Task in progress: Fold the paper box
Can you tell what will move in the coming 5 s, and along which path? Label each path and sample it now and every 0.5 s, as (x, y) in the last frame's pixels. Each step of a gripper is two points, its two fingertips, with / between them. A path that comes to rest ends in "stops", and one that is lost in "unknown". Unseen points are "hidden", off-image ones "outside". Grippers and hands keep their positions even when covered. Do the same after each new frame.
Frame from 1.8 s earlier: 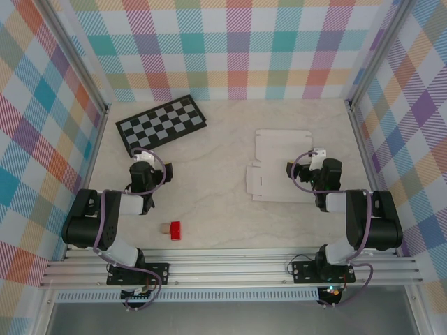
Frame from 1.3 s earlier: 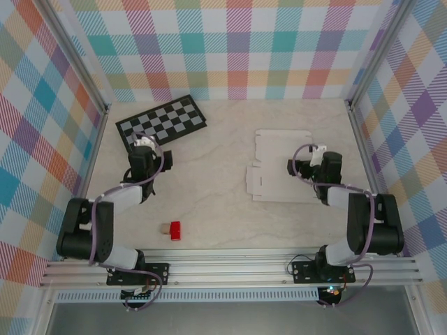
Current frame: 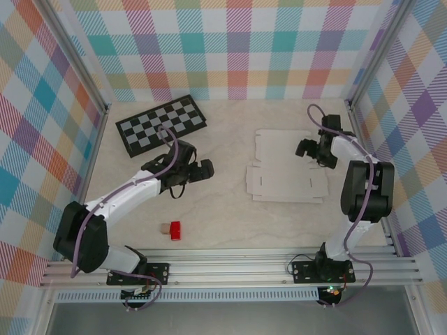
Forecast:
flat white paper box: (286, 167) (286, 167) (283, 167) (269, 166) (256, 166) stops
robot's left gripper: (186, 176)/(209, 170) (193, 181)/(217, 177) (192, 180)/(216, 175) (191, 183)/(214, 178) (187, 182)/(210, 176) (181, 183)/(204, 175) (180, 188)/(203, 178) (186, 196)/(209, 187) (190, 196)/(213, 189) stops
robot's right gripper: (301, 154)/(323, 162) (305, 161)/(327, 168) (302, 162)/(324, 170) (288, 162)/(310, 168) (273, 164)/(294, 168) (256, 171)/(278, 171) (248, 125)/(267, 120) (262, 121)/(277, 117) (270, 129)/(278, 129) (275, 131)/(283, 132) (282, 135)/(286, 136)

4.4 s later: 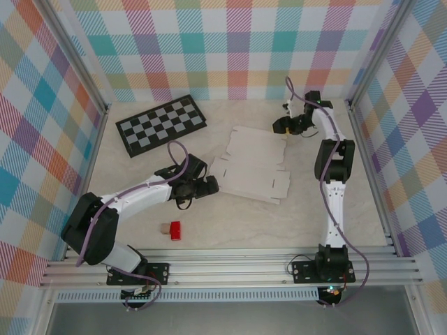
flat white paper box: (253, 165) (253, 165) (256, 175) (259, 185) (261, 193) (259, 195) (259, 195) (261, 199) (264, 202) (262, 206) (260, 212)
robot's left gripper: (190, 196)/(213, 189) (191, 197)/(214, 190) (192, 196)/(215, 189) (188, 188)/(210, 180) (198, 203)/(212, 196) (209, 204)/(219, 198) (220, 194)/(220, 194) (225, 185)/(225, 185) (231, 181)/(231, 181) (229, 186)/(229, 186) (230, 184)/(230, 184)
robot's right gripper: (272, 132)/(280, 132) (283, 135)/(288, 136) (281, 140)/(281, 140) (299, 162)/(299, 162) (311, 196)/(311, 196) (306, 205)/(306, 205) (305, 212)/(305, 212) (311, 171)/(321, 179) (250, 146)/(253, 142) (243, 154)/(243, 150) (241, 159)/(241, 156)

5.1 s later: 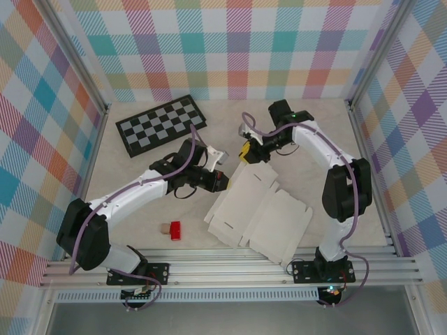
flat white paper box: (259, 213) (258, 214) (259, 211) (258, 207) (260, 206) (261, 208) (256, 209) stops
robot's left gripper: (229, 185)/(229, 185) (228, 185)/(228, 185) (229, 184)/(229, 184) (229, 182)/(229, 182) (231, 176)/(231, 176) (233, 177)/(233, 177) (228, 184)/(228, 184) (223, 179)/(223, 179) (222, 180)/(222, 180) (228, 178)/(228, 178) (229, 179)/(229, 179)
robot's right gripper: (240, 160)/(240, 157) (243, 165)/(243, 159) (247, 161)/(247, 152) (246, 157)/(246, 157) (241, 159)/(241, 159) (239, 161)/(240, 158) (262, 154)/(265, 148) (265, 181)/(268, 176) (268, 180)/(271, 175) (259, 155)/(261, 148) (246, 164)/(247, 159)

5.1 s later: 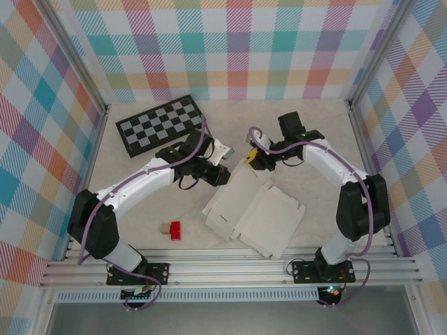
flat white paper box: (254, 208) (255, 207) (254, 204) (252, 200) (249, 196) (246, 198) (245, 200) (246, 199) (250, 200) (252, 199) (243, 202)
robot's left gripper: (229, 179)/(229, 179) (229, 179)/(229, 179) (231, 175)/(231, 175) (219, 178)/(219, 178) (217, 177)/(217, 177) (216, 178)/(216, 178) (215, 177)/(215, 177) (215, 176)/(215, 176) (217, 176)/(217, 176) (219, 178)/(219, 178) (205, 187)/(205, 187)
robot's right gripper: (246, 164)/(247, 161) (247, 162)/(247, 162) (239, 161)/(241, 158) (261, 168)/(263, 162) (264, 170)/(265, 164) (264, 170)/(265, 166) (262, 178)/(262, 172) (263, 173)/(263, 171) (263, 180)/(263, 180) (260, 181)/(261, 176) (258, 153)/(261, 148)

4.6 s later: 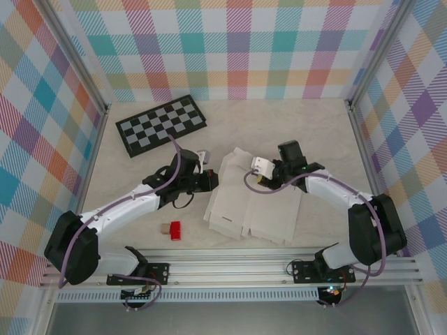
flat white paper box: (252, 200) (241, 203) (235, 204) (234, 201) (233, 199) (229, 198) (231, 199) (235, 201) (236, 203) (235, 207) (235, 209)
robot's left gripper: (218, 180)/(218, 180) (202, 188)/(202, 188) (199, 186)/(199, 186) (205, 178)/(205, 178) (207, 174)/(207, 174) (207, 167)/(207, 167) (216, 177)/(216, 177) (212, 175)/(212, 175) (205, 179)/(205, 179) (210, 180)/(210, 180) (213, 179)/(213, 179)
robot's right gripper: (259, 179)/(260, 173) (257, 152)/(261, 149) (236, 152)/(241, 151) (230, 166)/(233, 163) (238, 180)/(241, 178) (234, 189)/(236, 189) (228, 187)/(229, 187) (231, 183)/(232, 183) (258, 170)/(265, 172) (237, 150)/(242, 147) (242, 162)/(246, 160)

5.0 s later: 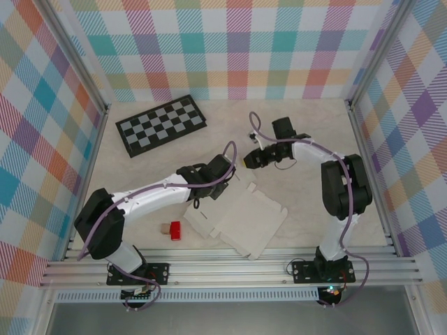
flat white paper box: (235, 209) (229, 200) (233, 201) (233, 204) (233, 208) (233, 211) (233, 218) (235, 224) (238, 222) (241, 221) (242, 222)
robot's left gripper: (213, 179)/(213, 179) (213, 167)/(213, 167) (227, 176)/(227, 176) (222, 182)/(222, 182) (223, 184)/(223, 184) (222, 186)/(222, 186) (219, 186)/(219, 186) (217, 190)/(217, 190) (216, 189)/(216, 189) (218, 189)/(218, 189) (219, 189)/(219, 189)
robot's right gripper: (243, 163)/(247, 161) (251, 161)/(256, 160) (257, 161)/(262, 161) (266, 157)/(271, 157) (255, 162)/(259, 163) (248, 171)/(251, 171) (247, 175)/(249, 174) (246, 180)/(248, 179) (247, 178)/(249, 178) (266, 196)/(271, 198) (265, 197)/(271, 199)

